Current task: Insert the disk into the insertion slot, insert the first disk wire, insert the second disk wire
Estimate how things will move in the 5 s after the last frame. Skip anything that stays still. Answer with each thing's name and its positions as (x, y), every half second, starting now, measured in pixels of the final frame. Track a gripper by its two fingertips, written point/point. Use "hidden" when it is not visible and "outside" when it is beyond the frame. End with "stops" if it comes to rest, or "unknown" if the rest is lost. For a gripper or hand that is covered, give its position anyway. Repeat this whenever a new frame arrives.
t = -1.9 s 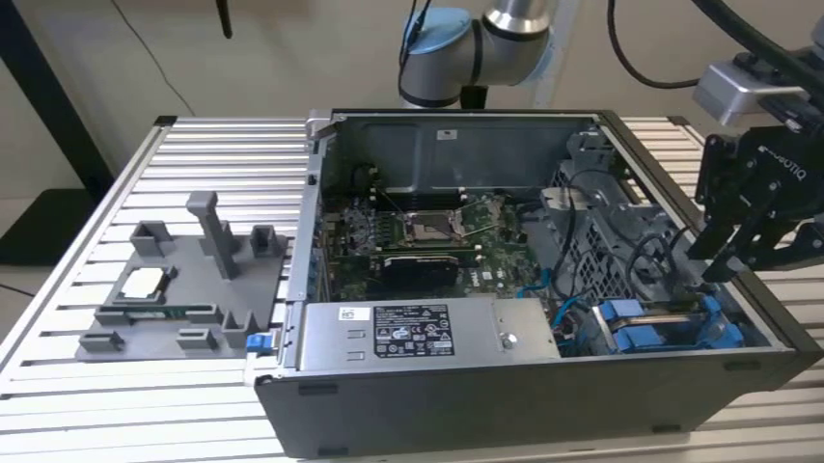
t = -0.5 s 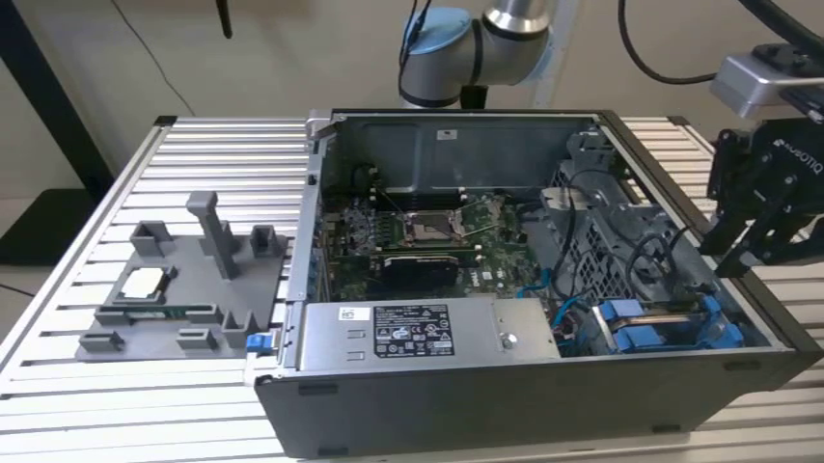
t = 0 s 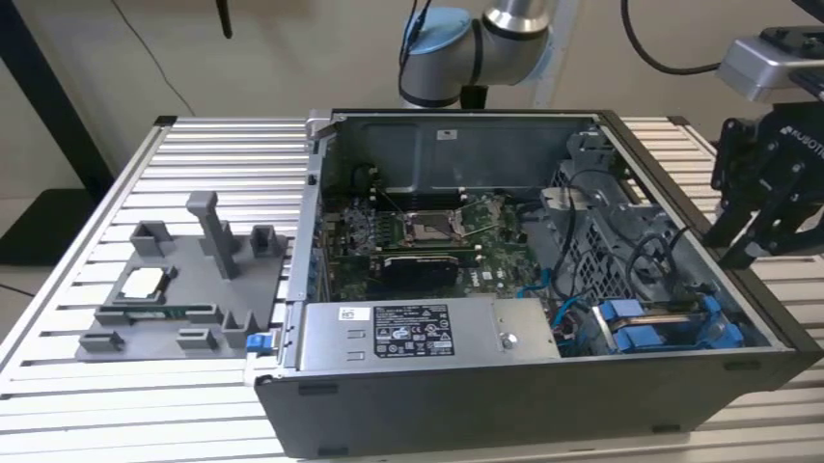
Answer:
gripper: (715, 246)/(731, 266) (715, 243)/(731, 263) (712, 238)/(728, 258) (707, 231)/(722, 250) (702, 224)/(717, 242) (701, 221)/(715, 239) (699, 220)/(714, 238) (694, 213)/(708, 231) (692, 209)/(705, 226) (701, 210)/(715, 227) (716, 220)/(731, 238)

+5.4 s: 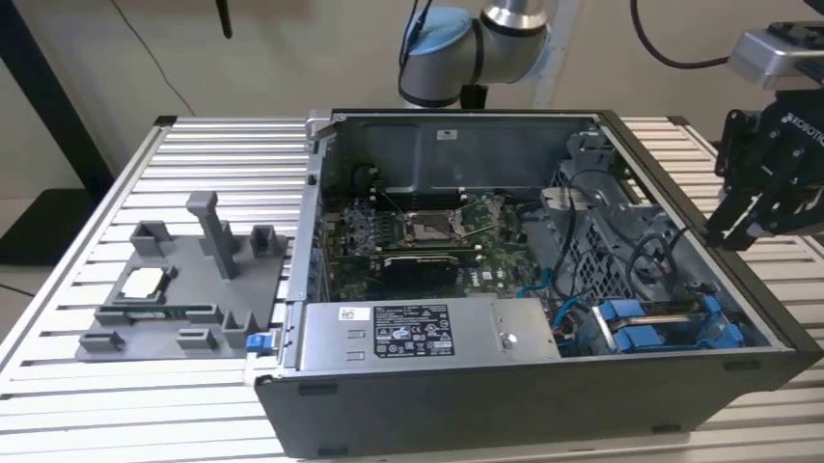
black disk cable: (673, 247) (673, 247) (673, 247) (673, 247) (672, 248) (671, 248) (668, 247) (663, 246) (657, 244) (651, 242) (645, 241)
gripper: (717, 229)/(733, 248) (714, 233)/(729, 252) (711, 234)/(726, 252) (710, 235)/(724, 252) (710, 236)/(718, 247) (714, 240)/(717, 245) (715, 240)/(719, 245) (713, 237)/(716, 242) (705, 235)/(709, 240) (691, 234)/(695, 239) (676, 234)/(679, 239)

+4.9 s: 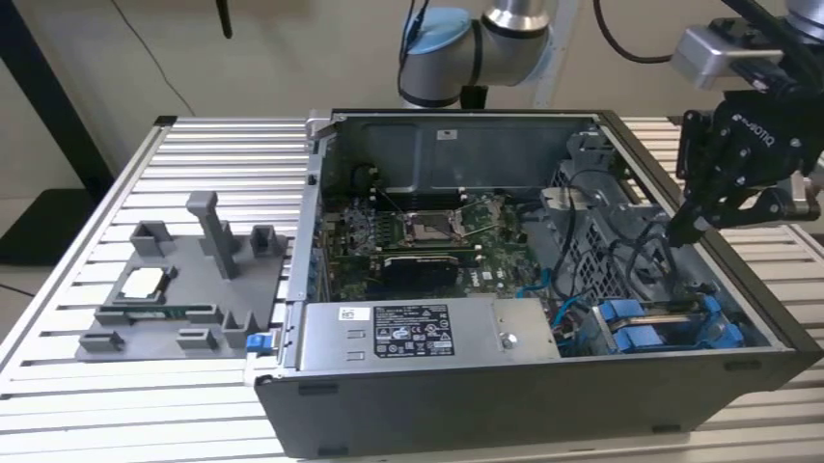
gripper: (679, 234)/(682, 239) (665, 236)/(668, 241) (662, 240)/(665, 246) (663, 243)/(666, 249) (668, 254)/(671, 259) (673, 263)/(676, 269) (677, 267)/(680, 273) (676, 268)/(680, 274) (675, 270)/(678, 276) (672, 273)/(675, 279) (670, 274)/(673, 280)

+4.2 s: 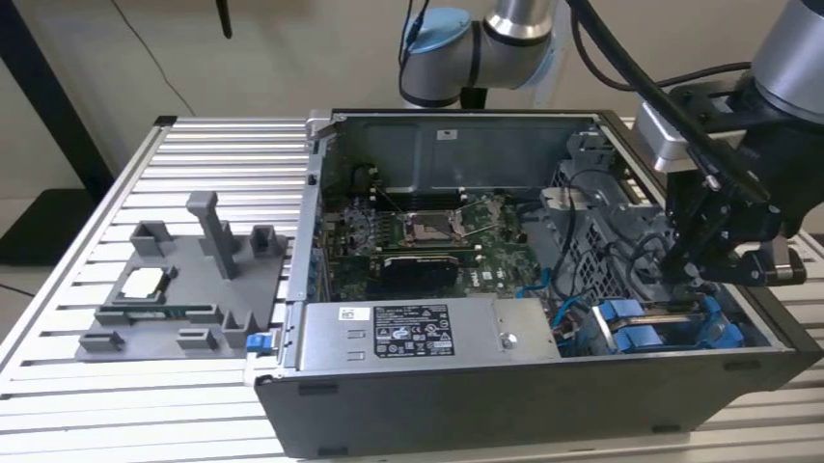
gripper: (674, 271)/(677, 277) (671, 274)/(674, 280) (671, 275)/(674, 280) (674, 278)/(677, 284) (671, 285)/(675, 291) (670, 288)/(673, 294) (668, 290)/(672, 296) (669, 292)/(672, 297) (668, 294)/(671, 300) stops

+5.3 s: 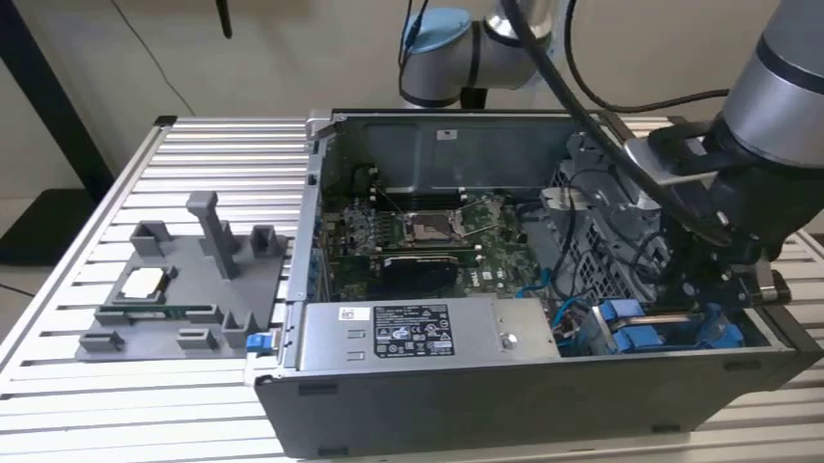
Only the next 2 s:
gripper: (671, 282)/(679, 296) (681, 270)/(688, 283) (682, 269)/(690, 282) (681, 265)/(689, 278) (684, 259)/(692, 273)

